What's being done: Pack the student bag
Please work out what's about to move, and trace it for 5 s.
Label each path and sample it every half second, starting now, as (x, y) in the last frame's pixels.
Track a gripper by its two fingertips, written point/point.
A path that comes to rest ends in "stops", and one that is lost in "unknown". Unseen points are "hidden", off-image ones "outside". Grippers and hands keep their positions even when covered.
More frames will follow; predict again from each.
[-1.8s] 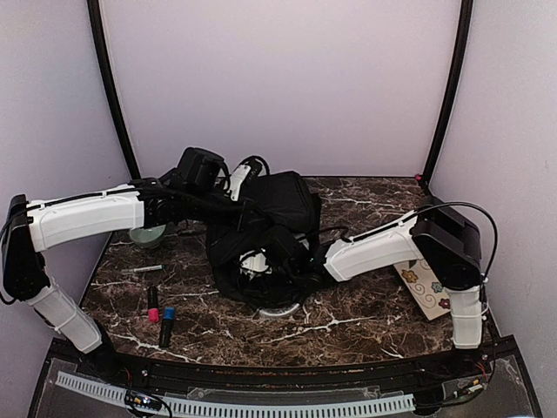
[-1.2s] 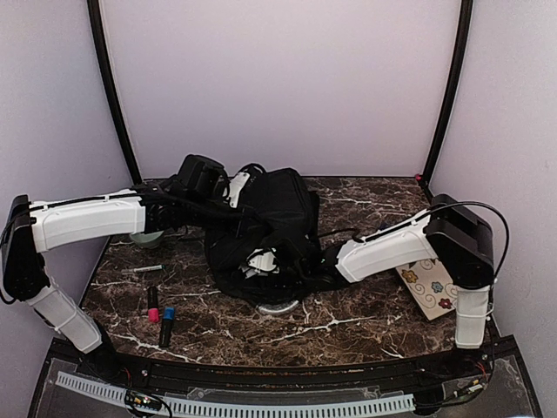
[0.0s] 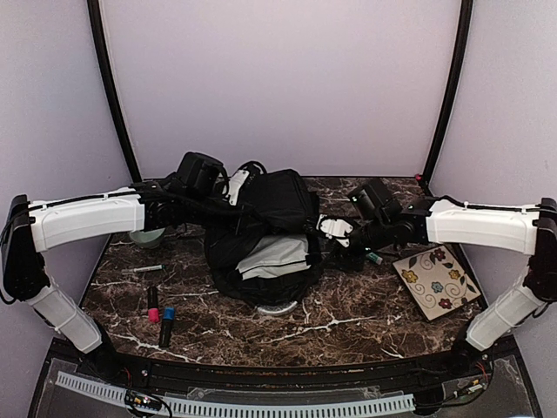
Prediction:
black backpack: (263, 238) (261, 235) (259, 233) (256, 236) (254, 239) (253, 239) (259, 228) (262, 223) stops
robot's left gripper: (263, 223)/(264, 223) (263, 221)/(263, 221) (258, 226)/(259, 226) (257, 257)/(258, 257) (230, 233)/(250, 237) (167, 258)/(189, 259) (175, 270)/(192, 270) (203, 267)/(215, 268) (216, 275)/(225, 277) (225, 270)/(227, 270) (224, 269)/(225, 269)
robot's right gripper: (322, 266)/(327, 249) (303, 266)/(304, 262) (296, 261)/(300, 256) (308, 260)/(315, 245) (310, 267)/(315, 243) (272, 284)/(271, 253) (270, 258)/(272, 246) (290, 255)/(292, 243) (292, 259)/(293, 250) (291, 259)/(293, 245) (251, 224)/(258, 213)

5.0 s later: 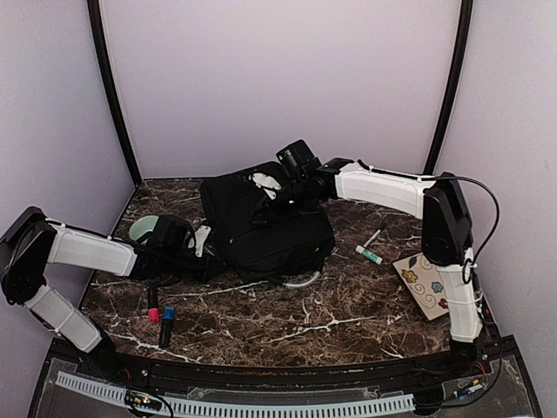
robot's left gripper: (224, 269)/(225, 269) (223, 281)/(224, 281) (262, 294)/(263, 295) (287, 297)/(293, 303) (260, 260)/(278, 287) (252, 260)/(263, 282) (268, 271)/(269, 272) (286, 266)/(287, 267) (297, 264)/(297, 265) (301, 266)/(301, 266) (303, 266)/(303, 266)
robot's right gripper: (251, 224)/(258, 213) (231, 238)/(240, 231) (229, 238)/(238, 232) (247, 227)/(257, 221) (307, 189)/(331, 168) (328, 269)/(334, 256) (331, 282)/(337, 271) (324, 277)/(329, 269) (314, 270)/(320, 263) (309, 270)/(316, 263) (314, 266)/(316, 264)

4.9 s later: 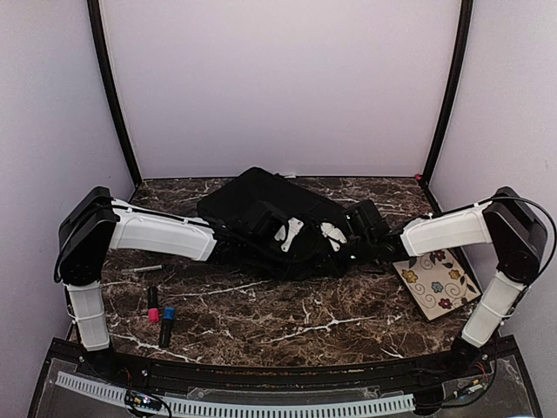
robot's right gripper: (313, 266)/(315, 264) (316, 269)/(317, 268) (310, 275)/(314, 271) (312, 276)/(316, 272) (320, 271)/(322, 269) (320, 278)/(321, 276) (320, 282)/(322, 279) (326, 287)/(326, 287) (339, 275)/(339, 275) (352, 268)/(353, 267) (328, 279)/(331, 275)

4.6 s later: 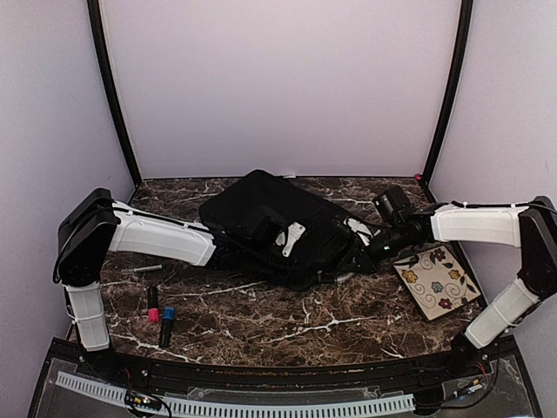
robot's left gripper: (304, 270)/(305, 270) (311, 268)/(312, 268) (311, 268)/(312, 268) (311, 267)/(312, 267) (302, 261)/(315, 272) (317, 264)/(325, 278) (329, 268)/(330, 269) (331, 263)/(331, 264) (333, 257)/(334, 257) stops
robot's right gripper: (340, 269)/(341, 266) (325, 279)/(330, 274) (324, 278)/(325, 278) (341, 273)/(341, 273) (344, 276)/(344, 276) (343, 276)/(343, 276) (348, 273)/(348, 274) (355, 256)/(358, 253) (340, 267)/(345, 261) (339, 269)/(345, 262) (344, 264)/(344, 264)

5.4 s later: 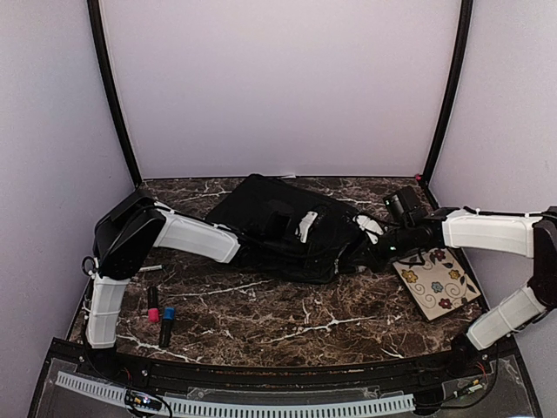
black backpack: (285, 229) (284, 229) (284, 229) (284, 229) (284, 230) (284, 231) (284, 232) (277, 236) (271, 241) (267, 244) (265, 245)
robot's left gripper: (332, 257)/(332, 257) (331, 257)/(332, 257) (331, 256)/(332, 256) (331, 256)/(331, 257) (323, 256)/(332, 261) (316, 256)/(330, 282) (326, 263)/(326, 264) (310, 270)/(310, 272) (275, 283)/(276, 284) (280, 278)/(293, 298) (300, 281)/(311, 296)
robot's right gripper: (350, 260)/(350, 260) (338, 264)/(341, 259) (334, 273)/(340, 264) (336, 271)/(336, 270) (349, 269)/(349, 268) (346, 271)/(347, 271) (351, 266)/(351, 266) (354, 259)/(354, 259) (365, 252)/(365, 251) (335, 287)/(338, 283) (325, 291)/(328, 286)

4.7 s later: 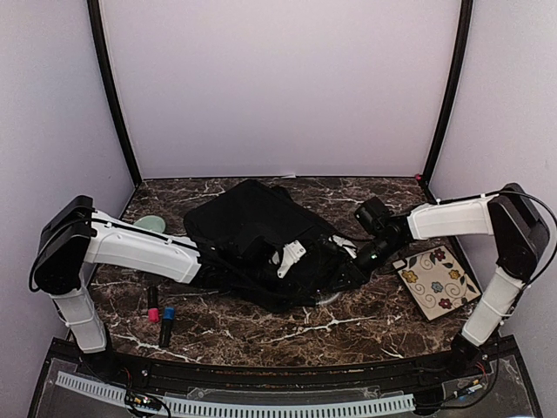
robot's left gripper: (292, 276)/(306, 295) (306, 286)/(309, 289) (311, 284)/(312, 285) (314, 281)/(315, 282) (314, 281)/(314, 281) (306, 286)/(306, 287) (292, 296)/(292, 297) (288, 303)/(288, 304) (287, 300)/(287, 301) (270, 278)/(281, 301) (235, 224)/(262, 242)
robot's right gripper: (330, 290)/(333, 285) (326, 293)/(329, 288) (325, 297)/(329, 291) (320, 290)/(322, 288) (335, 283)/(335, 283) (350, 268)/(350, 267) (347, 252)/(347, 252) (340, 248)/(340, 247) (335, 244)/(335, 242) (355, 218)/(361, 210) (368, 232)/(376, 224)

